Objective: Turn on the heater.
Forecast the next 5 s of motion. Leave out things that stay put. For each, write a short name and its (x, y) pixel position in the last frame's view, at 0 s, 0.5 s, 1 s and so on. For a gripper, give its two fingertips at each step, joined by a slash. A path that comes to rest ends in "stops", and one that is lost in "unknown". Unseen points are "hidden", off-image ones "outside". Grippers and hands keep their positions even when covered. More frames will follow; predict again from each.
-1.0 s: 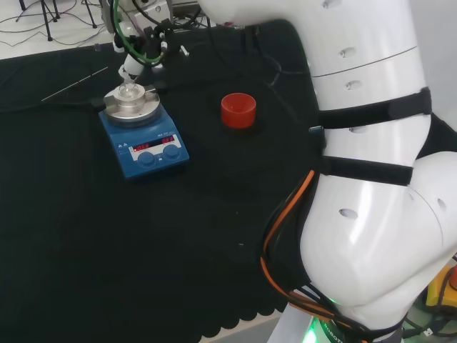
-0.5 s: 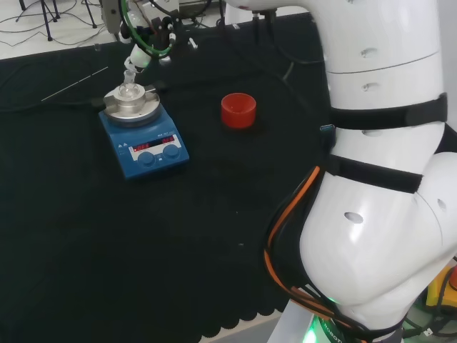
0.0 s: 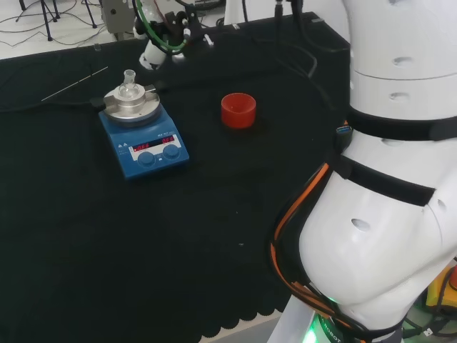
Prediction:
robot gripper: (139, 36)/(148, 66) (170, 50)/(184, 82) (189, 69)/(206, 101) (188, 83)/(208, 113) (180, 96)/(205, 122) (171, 114)/(200, 134) (154, 131)/(183, 147) (143, 141)/(174, 156) (142, 145)/(172, 158) (147, 148)/(176, 160) (147, 150)/(175, 162)

